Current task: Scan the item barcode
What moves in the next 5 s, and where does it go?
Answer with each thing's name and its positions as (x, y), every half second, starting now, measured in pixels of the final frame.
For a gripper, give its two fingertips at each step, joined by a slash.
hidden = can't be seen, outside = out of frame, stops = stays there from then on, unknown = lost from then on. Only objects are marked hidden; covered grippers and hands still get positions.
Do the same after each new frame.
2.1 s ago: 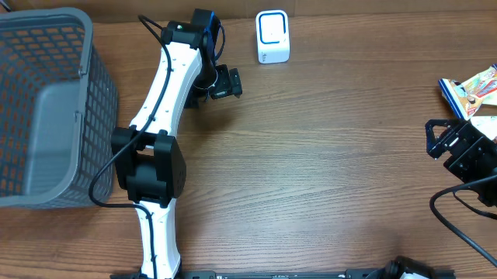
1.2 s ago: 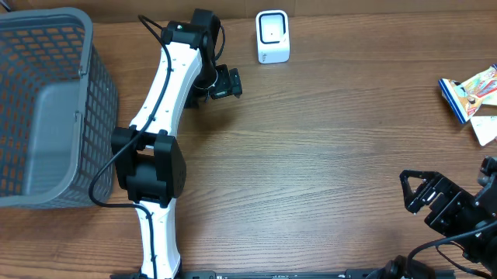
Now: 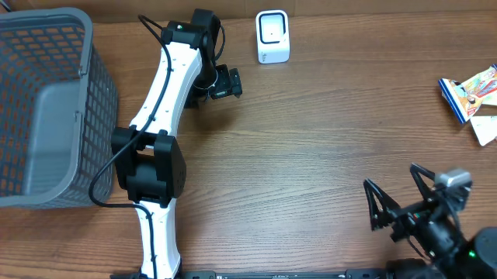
robot's left gripper: (200, 105)/(235, 95) (200, 105)/(235, 95) (200, 105)/(235, 95) (200, 105)/(235, 95) (200, 105)/(235, 95) (198, 103)/(233, 94) (194, 92)/(231, 85) (198, 85)/(240, 91) (178, 122)/(222, 133) (158, 149)/(202, 158) (147, 149)/(192, 155)
robot's right gripper: (365, 179)/(408, 164) (351, 164)/(390, 149) (349, 166)/(388, 153) stops

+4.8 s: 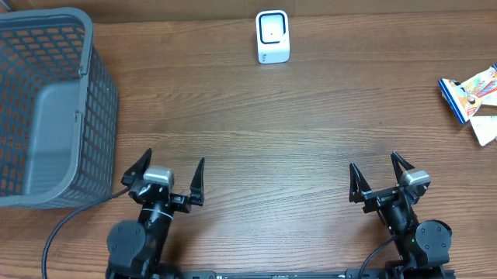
robot's left gripper: (151, 150)/(196, 157) (142, 151)/(189, 156) (146, 155)/(189, 157) (145, 163)/(186, 163) stops
robot's right gripper: (352, 164)/(391, 154) (352, 164)/(391, 154) (352, 164)/(391, 154) (352, 164)/(391, 154) (352, 164)/(391, 154) (352, 164)/(391, 154) (359, 161)/(400, 154) (367, 159)/(411, 153) stops

